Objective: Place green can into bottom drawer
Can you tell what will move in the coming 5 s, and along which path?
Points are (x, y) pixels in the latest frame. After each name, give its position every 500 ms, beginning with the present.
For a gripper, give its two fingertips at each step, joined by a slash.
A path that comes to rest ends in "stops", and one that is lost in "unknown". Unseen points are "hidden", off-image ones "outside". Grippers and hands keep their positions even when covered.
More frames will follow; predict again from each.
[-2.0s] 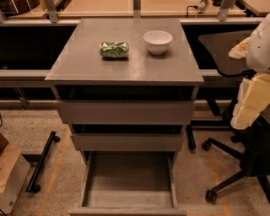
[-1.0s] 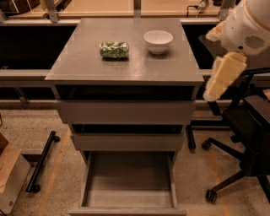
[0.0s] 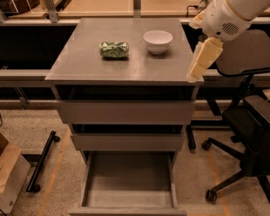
green can: (114, 50) (114, 50) (114, 50) (114, 50) (114, 50) (114, 50) (114, 50) (114, 50) (114, 50) (111, 50) (107, 51)
robot gripper: (190, 80)/(190, 24) (177, 72)/(177, 21) (161, 64)/(163, 20) (149, 63)/(153, 23) (145, 64)/(149, 25) (136, 65)/(143, 28) (125, 66)/(136, 33) (118, 65)/(131, 35) (111, 65)/(125, 38) (109, 66)/(121, 42) (106, 65)/(117, 45)

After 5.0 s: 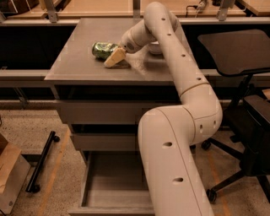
green can: (107, 51) (106, 51) (107, 42) (109, 30) (115, 27) (118, 38) (117, 43) (116, 49) (116, 54) (119, 73) (121, 101)
robot gripper: (106, 65)/(117, 45) (106, 64)/(114, 47) (109, 56)/(115, 39) (113, 44)/(118, 26) (120, 42)/(125, 23) (124, 51)/(128, 32) (122, 56)/(126, 37) (122, 62)/(126, 42) (122, 68)/(127, 47) (125, 88)/(130, 66) (128, 116)/(132, 94)

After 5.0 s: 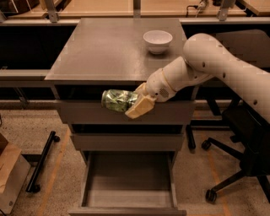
green can: (121, 101) (122, 109) (122, 117) (123, 127) (124, 139) (124, 149) (122, 152) (122, 158) (123, 164) (126, 170) (127, 177)
robot gripper: (128, 116)/(132, 94) (128, 123)/(132, 103) (128, 131)/(132, 111) (128, 140)/(132, 121) (128, 152)/(131, 135) (127, 161)/(131, 145) (125, 164)/(130, 149) (125, 169)/(129, 155) (126, 175)/(130, 161) (128, 182)/(132, 168) (129, 187)/(133, 175)

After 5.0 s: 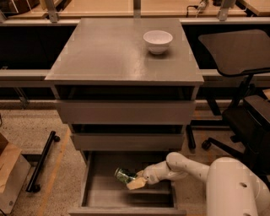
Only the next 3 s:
green can: (127, 177) (126, 177) (125, 179) (126, 182) (126, 184) (127, 190) (128, 196)
robot gripper: (129, 187)/(133, 175) (128, 188)/(132, 175) (127, 189)/(132, 178) (128, 192)/(132, 180) (128, 193)/(132, 182) (128, 195)/(134, 182) (127, 197)/(136, 182)

